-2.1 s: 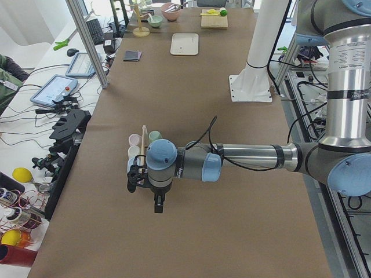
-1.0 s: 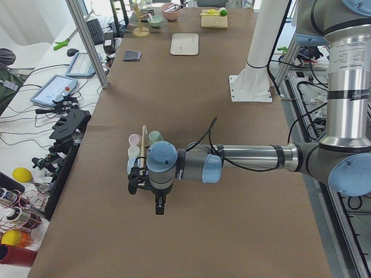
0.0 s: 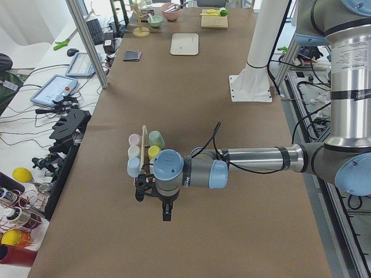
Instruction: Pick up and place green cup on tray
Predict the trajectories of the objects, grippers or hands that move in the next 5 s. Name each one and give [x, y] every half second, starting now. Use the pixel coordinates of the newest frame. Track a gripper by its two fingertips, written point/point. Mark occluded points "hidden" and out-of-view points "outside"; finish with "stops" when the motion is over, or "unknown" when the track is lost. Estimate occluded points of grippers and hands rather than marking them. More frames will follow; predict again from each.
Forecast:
robot's left gripper: [167, 215]/[169, 192] [164, 208]/[168, 187] [159, 189]/[167, 171] [164, 170]/[175, 156] [167, 151]/[180, 143] [164, 134]/[179, 132] [154, 126]/[170, 130] [147, 118]/[163, 128] [152, 120]/[166, 130] [156, 123]/[168, 132] [157, 126]/[167, 136]
robot's right gripper: [182, 9]/[181, 3] [181, 9]/[181, 3] [180, 9]/[180, 4] [178, 9]/[179, 4] [178, 10]/[179, 5] [177, 20]/[179, 15] [179, 26]/[181, 21] [181, 31]/[183, 27] [183, 35]/[183, 31] [184, 36]/[184, 34] [183, 35]/[183, 35]

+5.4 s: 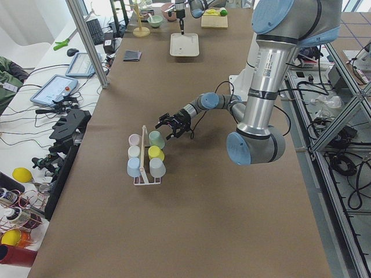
green cup: [156, 140] [156, 140] [156, 140] [156, 140] [156, 140] [156, 140] [155, 140] [155, 136] [156, 131] [156, 124] [155, 110]
cream rectangular tray: [184, 45] [183, 57] [183, 69] [184, 78] [187, 84] [188, 86] [191, 88] stops
robot's left gripper: [156, 129]/[166, 139] [155, 132]/[164, 142] [154, 134]/[164, 145] [153, 135]/[162, 145] [153, 136]/[161, 146] [152, 138]/[160, 147] [153, 139]/[159, 146] [153, 137]/[159, 145] [154, 135]/[160, 143] [154, 123]/[160, 131] [152, 104]/[158, 112]
robot's right gripper: [183, 35]/[183, 34] [177, 38]/[177, 38] [175, 52]/[175, 52] [182, 67]/[182, 66] [185, 69]/[185, 69] [186, 70]/[186, 70] [188, 72]/[188, 72] [187, 72]/[187, 70] [177, 57]/[178, 53] [179, 32]/[179, 28] [184, 12]/[182, 7]

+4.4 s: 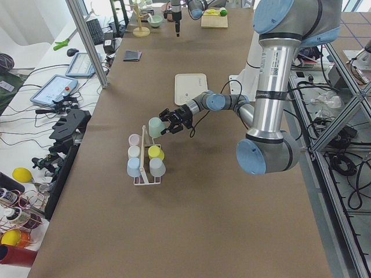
green cup: [156, 127] [155, 112] [153, 99] [152, 85] [153, 83] [163, 78] [176, 71] [182, 72] [185, 75] [188, 78] [189, 80]
robot's left gripper: [154, 126]/[160, 134] [153, 108]/[159, 117] [151, 86]/[156, 96] [150, 80]/[154, 91] [151, 78]/[155, 88] [159, 73]/[165, 81] [173, 65]/[181, 70] [183, 65]/[191, 65] [183, 74]/[192, 72] [185, 79]/[194, 77] [187, 81]/[195, 78]
robot's right gripper: [178, 37]/[178, 33] [183, 15]/[182, 10] [185, 4]/outside stops

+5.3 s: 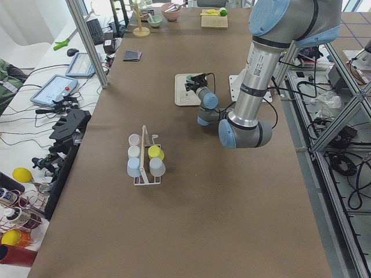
robot's left gripper: [187, 81]/[196, 79] [187, 81]/[195, 78] [187, 82]/[195, 80] [185, 84]/[197, 80] [185, 81]/[197, 77] [178, 78]/[189, 74] [165, 80]/[176, 77] [147, 89]/[158, 87] [141, 98]/[151, 97] [139, 102]/[153, 100] [133, 124]/[145, 114]

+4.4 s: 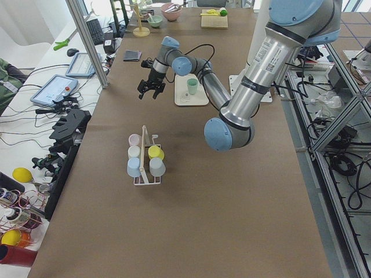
robot's left gripper: [140, 99]/[153, 99] [133, 118]/[146, 110] [143, 156]/[152, 141] [158, 195]/[163, 174] [168, 202]/[171, 180] [167, 201]/[170, 180] [167, 201]/[170, 179] [167, 202]/[170, 180] [168, 205]/[171, 183] stops

